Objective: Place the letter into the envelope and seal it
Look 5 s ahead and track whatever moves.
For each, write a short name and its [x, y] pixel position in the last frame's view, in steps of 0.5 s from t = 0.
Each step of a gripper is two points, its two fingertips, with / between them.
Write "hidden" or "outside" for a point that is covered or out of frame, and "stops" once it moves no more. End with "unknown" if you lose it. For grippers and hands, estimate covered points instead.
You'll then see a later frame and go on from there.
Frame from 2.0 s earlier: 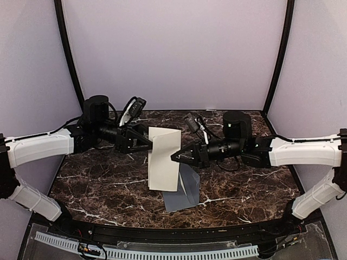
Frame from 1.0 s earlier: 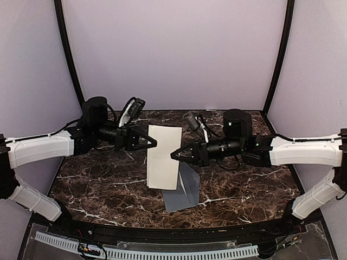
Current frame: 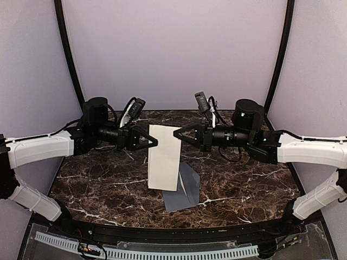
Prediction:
cream folded letter: [164, 158] [164, 158] [163, 160] [162, 163] [161, 162] [160, 161] [154, 152] [150, 148] [147, 143] [145, 139] [144, 136]
robot's left gripper: [157, 143]/[157, 143] [157, 143]/[156, 144] [159, 142]/[155, 147] [158, 144]/[158, 144] [156, 142]/[156, 142] [154, 139]/[154, 140] [146, 130]/[145, 130] [142, 127]/[142, 127] [137, 123]/[137, 123] [136, 120]/[136, 120] [132, 118]/[132, 118]
robot's right gripper: [175, 133]/[175, 133] [176, 129]/[176, 129] [175, 131]/[175, 131] [172, 137]/[172, 136] [172, 141]/[172, 141] [170, 149]/[170, 149] [168, 156]/[168, 156] [166, 163]/[166, 163] [165, 167]/[165, 167] [165, 171]/[165, 171] [171, 177]/[172, 177]

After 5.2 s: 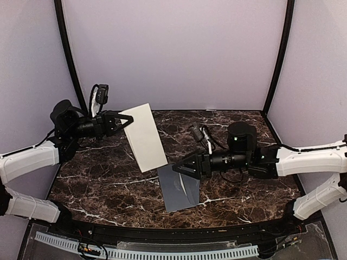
cream folded letter: [144, 138] [145, 141] [149, 148] [160, 164] [167, 177] [164, 171] [164, 130] [171, 108] [170, 99] [168, 95] [175, 96]
robot's left gripper: [132, 119]/[132, 119] [135, 124]/[135, 124] [139, 123]/[135, 128] [134, 112]/[134, 122] [158, 154]/[157, 161] [157, 162]/[157, 162] [145, 120]/[145, 120] [149, 105]/[149, 105] [144, 99]/[144, 99] [145, 102]/[145, 101] [148, 104]/[146, 103]
robot's right gripper: [173, 168]/[177, 163] [159, 169]/[165, 164] [160, 166]/[161, 166] [178, 186]/[178, 186] [187, 195]/[187, 195] [185, 193]/[186, 188] [196, 140]/[206, 133] [176, 132]/[185, 132] [178, 121]/[181, 120] [173, 112]/[176, 110] [178, 102]/[178, 102]

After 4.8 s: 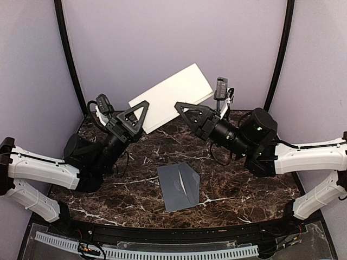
cream folded letter: [171, 98] [184, 93] [182, 119] [176, 148] [172, 143] [168, 137] [173, 136] [182, 142] [196, 168] [198, 174] [198, 177]
robot's left gripper: [147, 103]/[147, 103] [148, 118]/[148, 112] [145, 129]/[154, 128] [167, 146]/[169, 148] [163, 144]/[163, 144] [161, 133]/[161, 133] [161, 133]/[161, 133] [154, 154]/[158, 152] [153, 181]/[160, 178] [154, 190]/[161, 186] [158, 194]/[163, 191]
robot's right gripper: [176, 104]/[177, 104] [188, 98]/[189, 98] [184, 129]/[184, 129] [182, 151]/[182, 151] [187, 151]/[189, 148] [181, 147]/[183, 144] [175, 137]/[175, 136] [189, 142]/[189, 141] [199, 166]/[199, 166] [201, 173]/[201, 173] [201, 176]/[201, 176]

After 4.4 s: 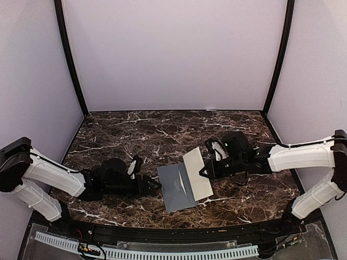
cream folded letter: [198, 174] [198, 177] [198, 179] [197, 182] [196, 183] [198, 182] [198, 181] [195, 183] stops
robot's left gripper: [154, 189]/[161, 186] [158, 194]/[163, 191] [160, 196]/[164, 194] [163, 197]/[167, 195] [164, 197]/[167, 195] [165, 197]/[168, 195] [166, 196]/[168, 195] [167, 197]/[169, 196] [168, 196]/[171, 194] [159, 185]/[166, 182] [159, 189]/[167, 186]
robot's right gripper: [200, 173]/[201, 173] [201, 176]/[201, 176] [201, 178]/[201, 178] [201, 180]/[201, 180] [200, 182]/[200, 182] [202, 179]/[202, 179] [203, 182]/[203, 182] [200, 183]/[200, 183] [197, 183]/[197, 183] stops

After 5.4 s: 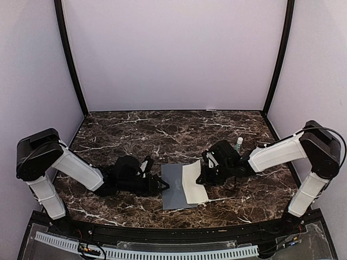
cream folded letter: [194, 183] [193, 183] [189, 184] [187, 185] stops
robot's right gripper: [197, 182]/[197, 182] [194, 182]/[195, 182] [191, 182]/[191, 182] [187, 182]/[188, 183] [191, 177]/[199, 177] [189, 182]/[199, 183] [184, 184]/[195, 183] [182, 184]/[193, 183] [180, 185]/[191, 184] [182, 184]/[195, 183] [185, 188]/[198, 187]

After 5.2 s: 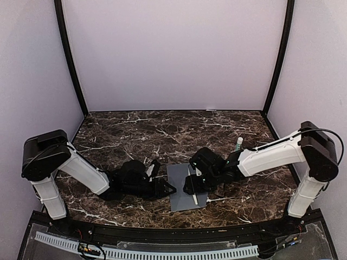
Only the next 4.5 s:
white and green glue stick: [239, 145] [239, 145] [239, 145] [239, 145] hidden [239, 145] [239, 145] [237, 145] [237, 143] [237, 138]
robot's left gripper: [169, 193]/[176, 191] [169, 194]/[176, 191] [170, 194]/[177, 191] [167, 192]/[175, 188] [150, 163]/[162, 161] [106, 122]/[117, 118] [86, 115]/[99, 113] [87, 118]/[100, 115] [87, 118]/[100, 115] [96, 121]/[107, 120]
robot's right gripper: [184, 189]/[196, 188] [181, 190]/[193, 189] [179, 191]/[192, 189] [181, 186]/[197, 184] [202, 159]/[223, 160] [237, 140]/[257, 141] [234, 141]/[248, 140] [234, 143]/[242, 143] [236, 142]/[240, 142] [236, 134]/[240, 134]

